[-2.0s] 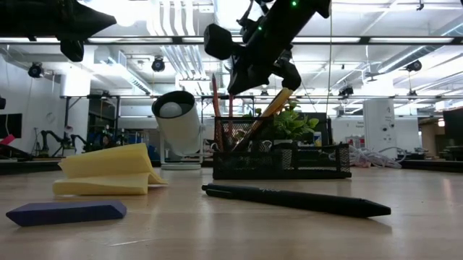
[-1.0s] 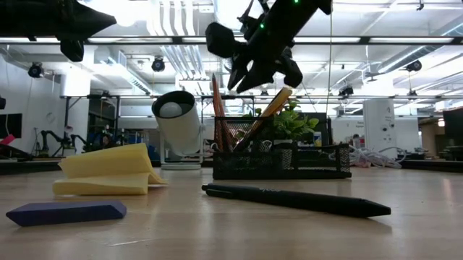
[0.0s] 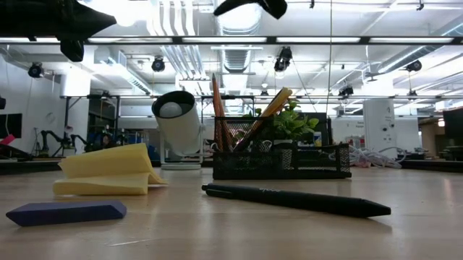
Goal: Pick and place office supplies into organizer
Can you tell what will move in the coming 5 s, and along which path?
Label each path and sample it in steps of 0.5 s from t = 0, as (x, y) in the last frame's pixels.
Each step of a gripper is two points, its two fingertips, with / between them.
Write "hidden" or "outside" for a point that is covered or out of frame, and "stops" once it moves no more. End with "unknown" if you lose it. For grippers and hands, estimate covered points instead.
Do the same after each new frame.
black pen: (297, 201) (297, 201) (297, 201) (297, 201) (297, 201) (297, 201) (297, 201) (296, 201) (296, 202) (291, 195) (253, 143)
robot's right gripper: outside/(213, 15) outside outside/(231, 5) (226, 69)/(266, 105) (233, 135)/(271, 152) (239, 193)/(272, 195) (259, 207)/(284, 206) (286, 219)/(298, 218) (299, 223)/(300, 223) (285, 206)/(285, 206) (248, 149)/(249, 149)

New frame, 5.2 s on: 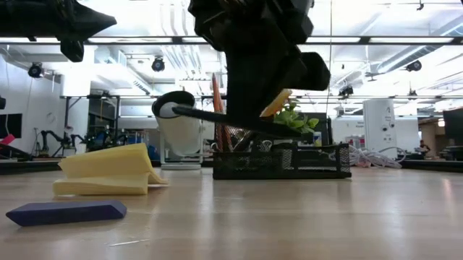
black pen: (237, 122) (230, 91) (223, 60) (218, 57) (213, 59) (217, 48) (228, 43) (243, 50) (245, 60) (245, 72) (232, 73)
robot's right gripper: (235, 127)/(235, 127) (217, 98)/(217, 99) (221, 60)/(222, 60) (215, 65)/(215, 65) (211, 63)/(211, 63) (205, 50)/(206, 51) (230, 41)/(230, 41) (239, 55)/(240, 55) (246, 62)/(247, 62) (244, 75)/(244, 75) (230, 84)/(231, 84)

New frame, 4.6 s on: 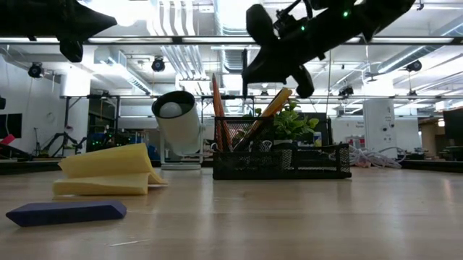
black pen: (245, 74) (230, 73) (232, 75) (235, 77) (237, 81) (233, 91) (231, 99) (233, 103) (234, 107) (236, 111) (232, 122)
robot's right gripper: (243, 79)/(243, 79) (229, 80)/(229, 80) (226, 80)/(227, 81) (233, 89)/(234, 89) (238, 87)/(238, 87) (233, 97)/(233, 97) (229, 102)/(230, 102) (231, 101)/(231, 101) (231, 106)/(232, 106) (234, 110)/(234, 110) (232, 110)/(235, 111)

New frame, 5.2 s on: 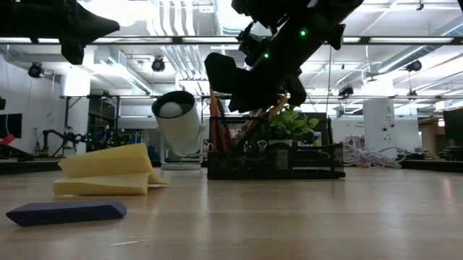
robot's left gripper: (119, 29)/(119, 29) (119, 29)/(119, 29) (118, 28)/(118, 28) (118, 27)/(118, 27) (116, 16)/(116, 16) outside outside (164, 4)/outside (148, 45)/(136, 24) (123, 102)/(103, 92) (121, 136)/(104, 139)
robot's right gripper: (230, 110)/(236, 111) (228, 106)/(233, 107) (217, 63)/(224, 66) outside (298, 6)/(298, 11) (320, 43)/(320, 47) (324, 34)/(324, 38) (325, 40)/(325, 44) (328, 51)/(328, 54) (331, 60)/(331, 63) (333, 65)/(333, 68)

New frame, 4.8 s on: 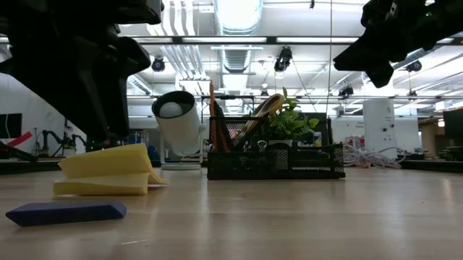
yellow sticky note pad: (109, 172) (110, 172) (111, 173) (116, 171) (115, 171) (117, 173) (123, 169) (137, 146) (131, 170) (129, 172) (126, 173)
robot's left gripper: (124, 130)/(107, 131) (118, 149)/(101, 155) (122, 165)/(105, 174) (129, 161)/(116, 170) (130, 160)/(119, 169) (127, 167)/(123, 171) (122, 163)/(122, 163) (144, 127)/(144, 127) (160, 110)/(160, 110) (162, 108)/(156, 105) (151, 155)/(138, 165)
robot's right gripper: (332, 64)/(332, 67) (333, 65)/(333, 68) (333, 66)/(333, 69) (333, 66)/(333, 69) (333, 66)/(333, 69) (333, 66)/(333, 69) (333, 66)/(333, 69) (333, 67)/(333, 70) (333, 67)/(333, 70) (336, 73)/(336, 76) (337, 77)/(337, 79)

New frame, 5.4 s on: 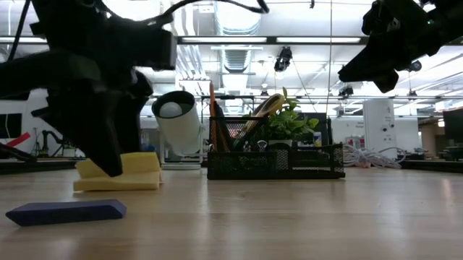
yellow sticky note pad: (119, 173) (109, 173) (108, 173) (117, 161) (151, 134) (194, 107) (228, 66) (237, 54) (247, 43) stops
robot's left gripper: (140, 157)/(125, 167) (128, 194)/(112, 209) (117, 204)/(116, 204) (128, 168)/(128, 169) (161, 131)/(160, 131) (199, 103)/(199, 103) (235, 57)/(235, 57) (243, 42)/(243, 42) (249, 36)/(249, 36) (251, 33)/(251, 33) (251, 34)/(252, 32)
robot's right gripper: (337, 77)/(337, 79) (337, 76)/(337, 79) (337, 77)/(337, 79) (338, 77)/(338, 80) (335, 53)/(334, 58) (328, 20)/(320, 33) (296, 23)/(287, 32) (273, 37)/(267, 40) (266, 41)/(262, 41) (267, 45)/(266, 44) (266, 45)/(266, 45)

